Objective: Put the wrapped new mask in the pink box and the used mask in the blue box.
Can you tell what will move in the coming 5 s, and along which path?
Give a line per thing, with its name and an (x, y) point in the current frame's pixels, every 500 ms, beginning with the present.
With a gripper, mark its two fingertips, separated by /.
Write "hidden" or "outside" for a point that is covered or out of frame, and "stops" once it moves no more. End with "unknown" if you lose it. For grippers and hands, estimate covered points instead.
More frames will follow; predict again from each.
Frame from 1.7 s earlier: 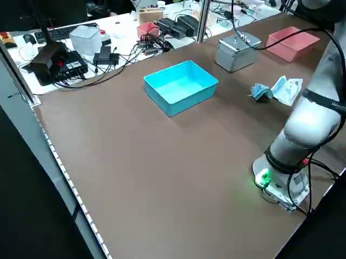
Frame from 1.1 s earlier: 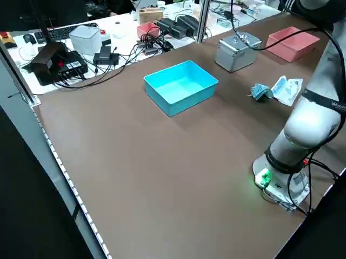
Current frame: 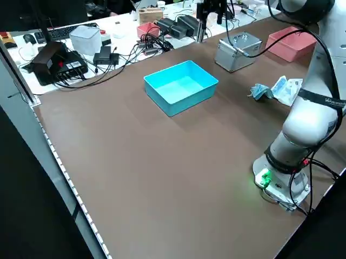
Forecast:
crumpled blue face mask: (262, 92) (262, 92) (262, 92) (262, 92) (262, 92) (262, 92) (262, 91) (262, 91) (262, 90) (251, 77) (234, 55)
mask in white wrapper: (287, 90) (287, 90) (287, 90) (287, 90) (287, 90) (287, 90) (288, 85) (290, 76) (292, 66) (295, 53) (298, 38)
left gripper: (204, 29)/(220, 24) (218, 39)/(232, 33) (233, 50)/(245, 43) (245, 61)/(257, 53) (254, 72)/(264, 64) (258, 82)/(268, 74) (261, 87)/(269, 81) (263, 87)/(268, 83) (264, 88)/(268, 85) (255, 75)/(258, 73) (239, 52)/(242, 51)
right gripper: outside outside outside (288, 63)/(294, 64) (286, 77)/(293, 77) (288, 82)/(291, 82) (290, 79)/(292, 79) (291, 68)/(293, 68) (293, 57)/(295, 57) (295, 43)/(297, 43) (296, 27)/(299, 27)

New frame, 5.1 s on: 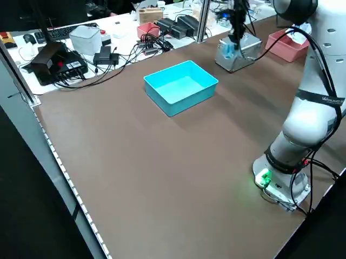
crumpled blue face mask: (229, 50) (201, 48) (187, 48) (179, 51) (174, 54) (176, 63) (178, 73) (180, 84) (182, 94) stops
mask in white wrapper: (299, 33) (295, 42) (294, 45) (294, 45) (294, 45) hidden hidden hidden hidden hidden hidden
left gripper: (235, 46)/(238, 45) (205, 44)/(208, 43) (190, 45)/(193, 44) (182, 47)/(186, 46) (177, 51)/(180, 50) (178, 59)/(181, 58) (178, 65)/(183, 62) (178, 70)/(186, 66) (178, 73)/(188, 67) (175, 55)/(187, 50) (172, 37)/(187, 32)

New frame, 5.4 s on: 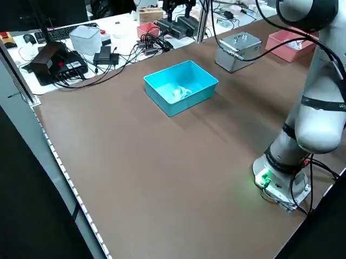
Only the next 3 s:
left gripper: (170, 22)/(187, 18) outside outside outside outside outside (172, 12)/(188, 8)

